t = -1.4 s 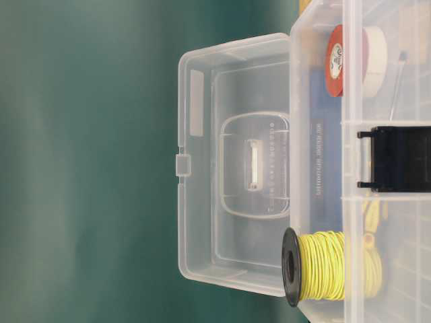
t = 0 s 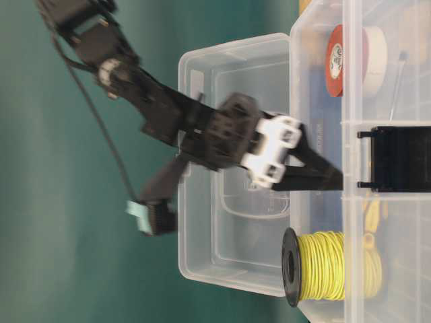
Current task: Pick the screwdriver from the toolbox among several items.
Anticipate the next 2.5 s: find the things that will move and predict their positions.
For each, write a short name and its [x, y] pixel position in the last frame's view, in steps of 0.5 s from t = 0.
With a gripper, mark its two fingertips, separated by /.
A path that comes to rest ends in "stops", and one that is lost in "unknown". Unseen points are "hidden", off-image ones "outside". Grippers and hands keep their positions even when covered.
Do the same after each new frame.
yellow and black screwdriver: [383, 165] [325, 153] [268, 141] [272, 162] hidden hidden
black robot gripper: [364, 189]/[360, 183] [318, 177]/[314, 170] [272, 165]/[268, 156] [287, 188]/[283, 175] outside outside

